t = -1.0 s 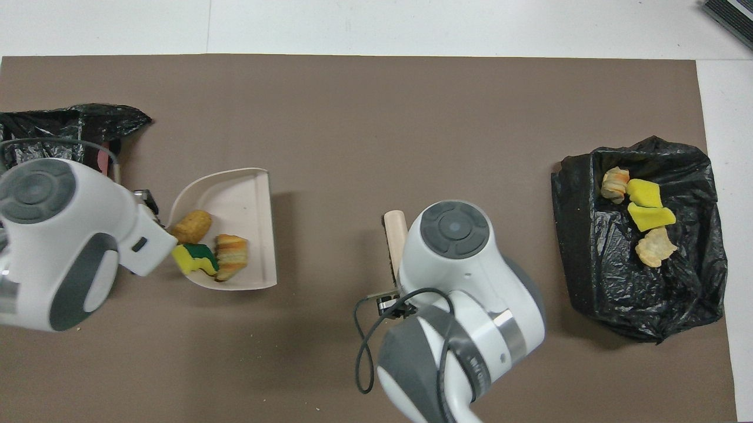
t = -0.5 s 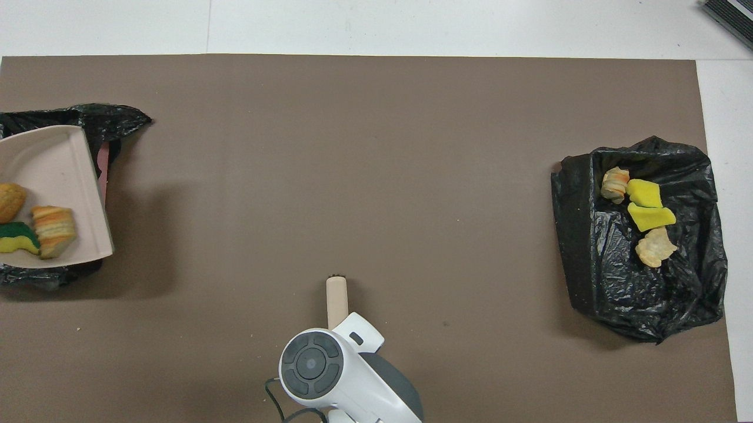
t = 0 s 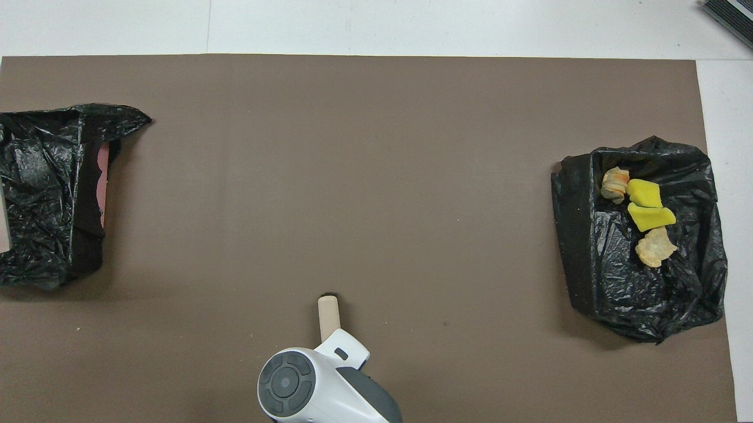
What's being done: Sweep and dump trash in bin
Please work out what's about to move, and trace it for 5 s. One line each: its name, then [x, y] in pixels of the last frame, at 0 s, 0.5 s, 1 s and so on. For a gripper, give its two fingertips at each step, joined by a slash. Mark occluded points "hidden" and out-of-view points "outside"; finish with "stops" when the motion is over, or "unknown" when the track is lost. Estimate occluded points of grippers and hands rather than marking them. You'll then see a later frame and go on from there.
beige dustpan: [1, 221] hidden hidden hidden hidden [147, 188] [266, 166] [303, 154] [319, 159] [326, 163] [326, 163]
robot's left gripper: outside outside outside outside outside [98, 233]/[85, 221] [257, 212]/[242, 208] [309, 196]/[294, 196] [333, 196]/[319, 198] [334, 190]/[297, 194] [232, 185]/[181, 179]
robot's right gripper: [355, 388]/[327, 391] [371, 349]/[322, 356] [456, 287]/[400, 300] [568, 220]/[507, 229] [651, 205]/[585, 204] [685, 204]/[619, 197] [721, 205]/[655, 195] [721, 209]/[655, 198] [724, 209]/[658, 199] [706, 209]/[644, 201] [708, 206]/[645, 199]

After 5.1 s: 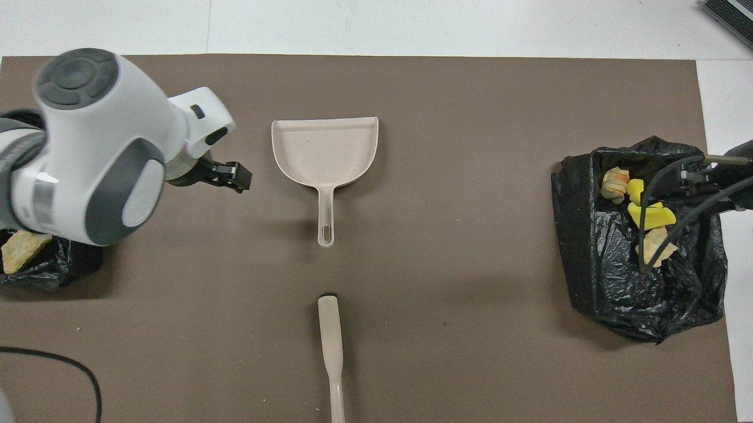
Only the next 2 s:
robot's left gripper: [197, 186]/[143, 177] [80, 197]/[15, 186] [29, 211]/outside stops

